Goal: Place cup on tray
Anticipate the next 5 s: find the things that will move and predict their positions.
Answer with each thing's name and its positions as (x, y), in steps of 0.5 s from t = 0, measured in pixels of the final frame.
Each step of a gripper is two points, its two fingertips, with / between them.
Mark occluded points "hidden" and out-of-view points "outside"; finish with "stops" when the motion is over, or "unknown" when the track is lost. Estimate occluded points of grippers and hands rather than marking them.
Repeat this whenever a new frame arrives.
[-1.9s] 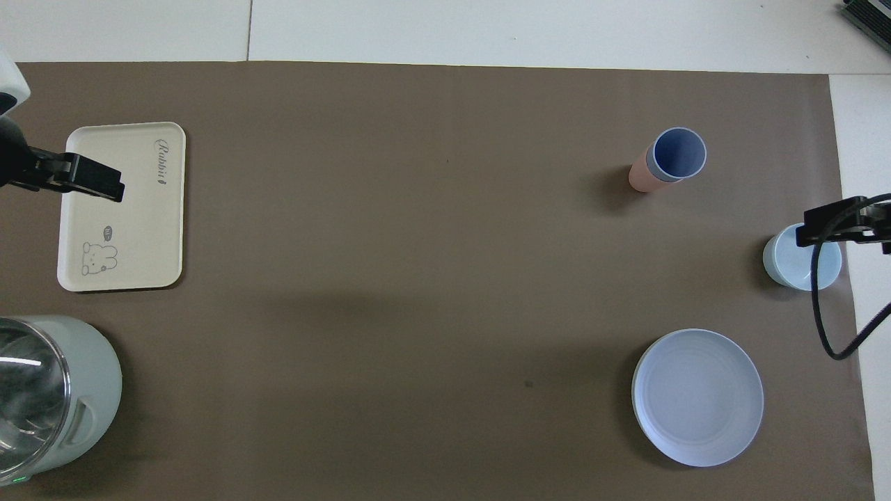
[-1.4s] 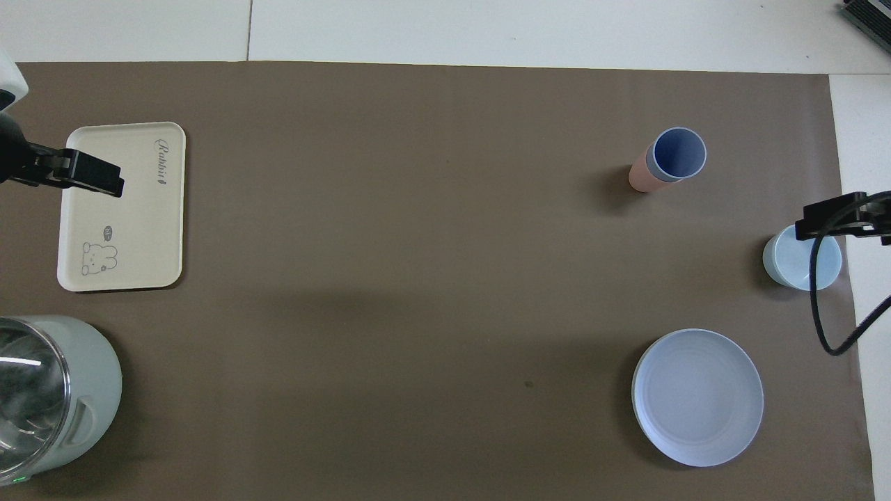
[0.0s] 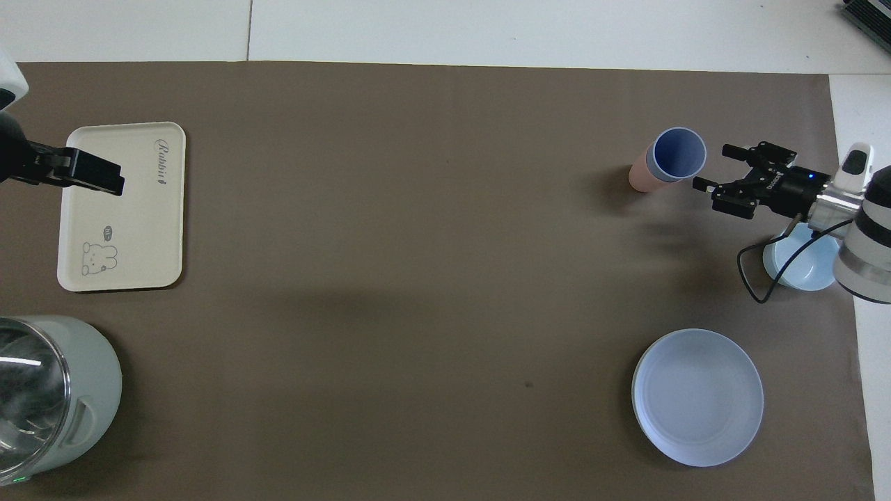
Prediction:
blue cup: (670, 159) (670, 159) (670, 159) (670, 159) (670, 158) (668, 151) (615, 131) (505, 152) (461, 164) (447, 164) (442, 164)
pink cup: (660, 166) (660, 166) (660, 166) (660, 166) (660, 165) (659, 159) (614, 141) (513, 160) (475, 170) (465, 169) (461, 167)
robot's left gripper: (114, 185)/(35, 176) (114, 185)/(35, 175) (114, 184)/(35, 175) (114, 182)/(36, 173) (114, 181)/(35, 172) (114, 181)/(35, 171) (158, 191)/(82, 177) (208, 205)/(135, 193) (313, 156)/(255, 173) (402, 130)/(356, 160) (417, 129)/(374, 158)
robot's right gripper: (721, 149)/(694, 179) (696, 158)/(669, 190) (682, 157)/(653, 189) (677, 152)/(647, 184) (665, 149)/(636, 178) (668, 144)/(640, 171) (614, 126)/(585, 161) (500, 143)/(470, 184) (484, 147)/(457, 192) (472, 147)/(447, 194) (471, 145)/(447, 193)

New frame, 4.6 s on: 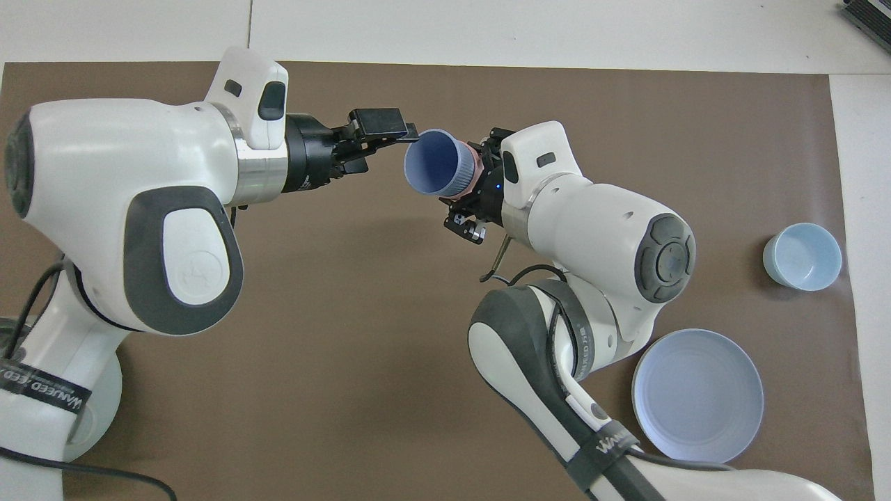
blue cup: (444, 164) (441, 164) (443, 161) (439, 157) (397, 147) (242, 130) (121, 151) (78, 169) (88, 184) stops
pink cup: (464, 168) (461, 167) (462, 164) (463, 162) (469, 156) (522, 127) (591, 94) (601, 89) (610, 90) (654, 101) (698, 115)
robot's left gripper: (410, 129)/(364, 159) (419, 132)/(376, 160) (433, 160)/(405, 176) (418, 168)/(416, 169) (389, 152)/(386, 154) (204, 135)/(201, 137) (70, 153)/(66, 154) (30, 172)/(27, 172) (54, 191)/(52, 192) (63, 176)/(41, 182) (121, 143)/(61, 151)
robot's right gripper: (471, 147)/(447, 195) (471, 145)/(447, 194) (470, 143)/(446, 192) (472, 142)/(448, 192) (469, 140)/(445, 189) (539, 105)/(506, 152) (601, 83)/(560, 122) (601, 83)/(560, 122) (615, 78)/(574, 114) (680, 75)/(642, 115) (706, 96)/(676, 130)

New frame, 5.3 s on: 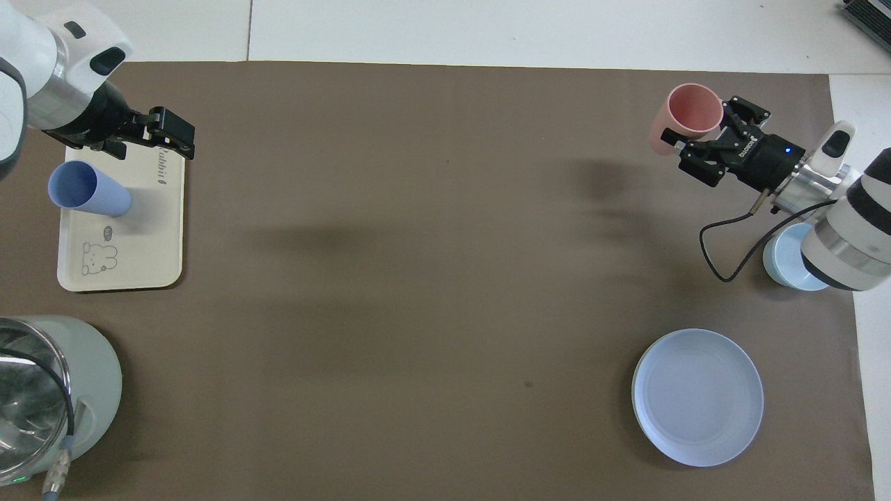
pink cup: (685, 118) (678, 139) (665, 155) (663, 164) stops
robot's left gripper: (186, 152)/(122, 153) (133, 188)/(56, 188) (120, 220)/(41, 217) (96, 213)/(13, 207) (85, 213)/(2, 208) (63, 214)/outside (83, 214)/(6, 214) (92, 217)/(15, 216) (105, 218)/(28, 216) stops
robot's right gripper: (690, 98)/(663, 130) (681, 121)/(657, 151) (670, 137)/(646, 165) (671, 146)/(643, 177) (680, 136)/(650, 170) (721, 115)/(685, 149) (763, 140)/(721, 170) (752, 187)/(696, 202) (786, 221)/(715, 228) (855, 239)/(775, 243) (878, 244)/(802, 241)

